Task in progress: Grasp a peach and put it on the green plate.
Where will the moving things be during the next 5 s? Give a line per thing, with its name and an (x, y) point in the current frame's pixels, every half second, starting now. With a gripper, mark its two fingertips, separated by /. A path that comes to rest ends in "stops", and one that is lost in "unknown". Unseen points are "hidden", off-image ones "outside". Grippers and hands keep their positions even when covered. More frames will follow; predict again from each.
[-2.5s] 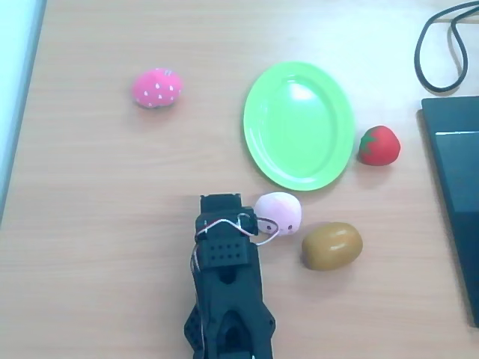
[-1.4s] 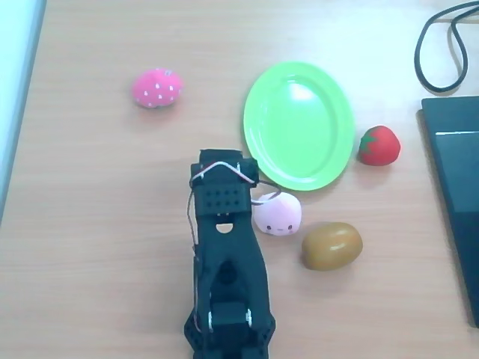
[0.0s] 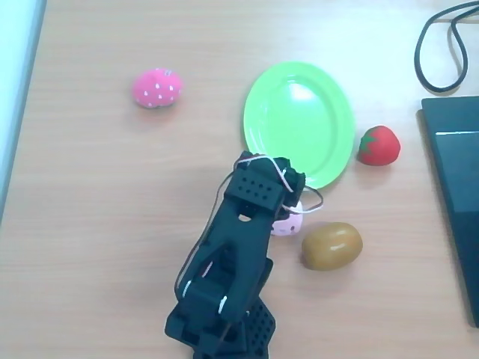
pale pink plush peach: (278, 214) (278, 214) (278, 214) (278, 214) (280, 213) (281, 212) (284, 211) (290, 210) (290, 202) (287, 192) (290, 181)
black robot gripper: (259, 200)/(282, 207) (261, 198)/(290, 210) (263, 196)/(298, 212) (265, 197)/(303, 216) (266, 200)/(304, 220) (267, 204)/(304, 224) (272, 205)/(300, 222) (279, 206)/(296, 218) (278, 198)/(296, 210) (275, 188)/(294, 200) (279, 178)/(297, 189)

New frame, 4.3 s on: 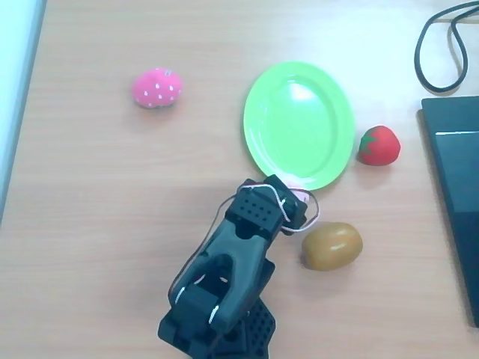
pale pink plush peach: (287, 195) (287, 187) (295, 172) (301, 159) hidden hidden hidden hidden hidden (305, 138) (305, 138)
black robot gripper: (275, 191)/(294, 203) (275, 184)/(294, 195) (283, 169)/(302, 179) (290, 153)/(310, 163) (288, 138)/(315, 145) (285, 130)/(327, 138) (286, 130)/(329, 138) (283, 131)/(326, 138) (277, 130)/(317, 137) (252, 125)/(278, 128) (233, 133)/(246, 133)

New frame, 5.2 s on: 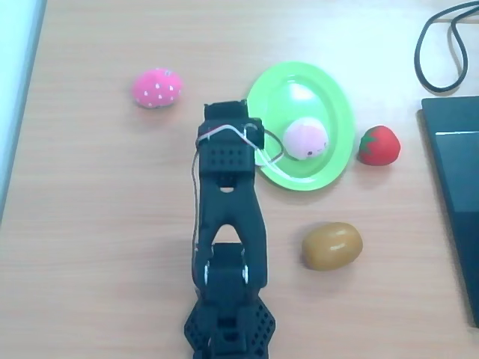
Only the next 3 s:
black robot gripper: (228, 138)/(237, 138) (222, 166)/(230, 166) (216, 194)/(223, 193) (219, 194)/(227, 194) (222, 210)/(230, 210) (225, 224)/(232, 224) (225, 226)/(232, 226)

